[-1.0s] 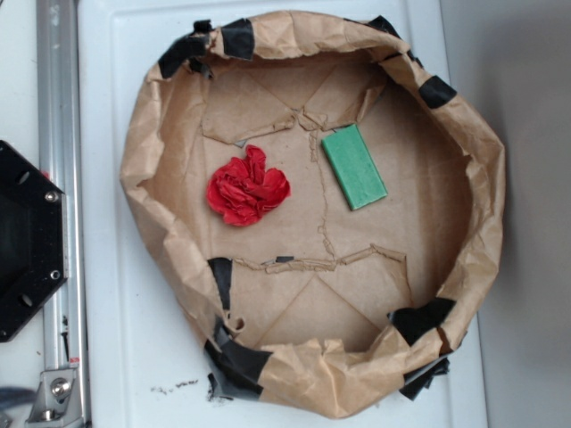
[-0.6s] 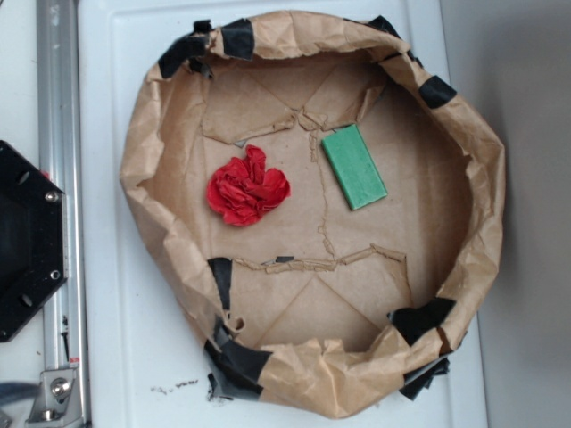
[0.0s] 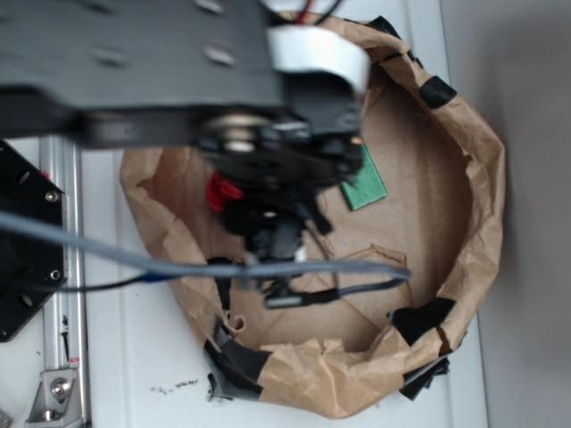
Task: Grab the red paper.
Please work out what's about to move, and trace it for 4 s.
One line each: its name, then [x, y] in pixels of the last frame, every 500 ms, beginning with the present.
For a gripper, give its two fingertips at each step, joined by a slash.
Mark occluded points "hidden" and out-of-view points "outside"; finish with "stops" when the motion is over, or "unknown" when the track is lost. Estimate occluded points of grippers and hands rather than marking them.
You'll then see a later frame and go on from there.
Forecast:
crumpled red paper: [248, 186] [248, 186] [250, 185] [255, 185] [252, 177] [248, 177] [251, 177] [270, 167] [285, 168]
robot's right gripper: [261, 152]/[266, 254] [246, 120]/[245, 204] [257, 134]/[252, 213] [277, 158]/[275, 210] [309, 140]/[310, 171] [314, 113]/[314, 163] [268, 123]/[263, 203] [286, 174]/[277, 246] [306, 177]/[301, 234]

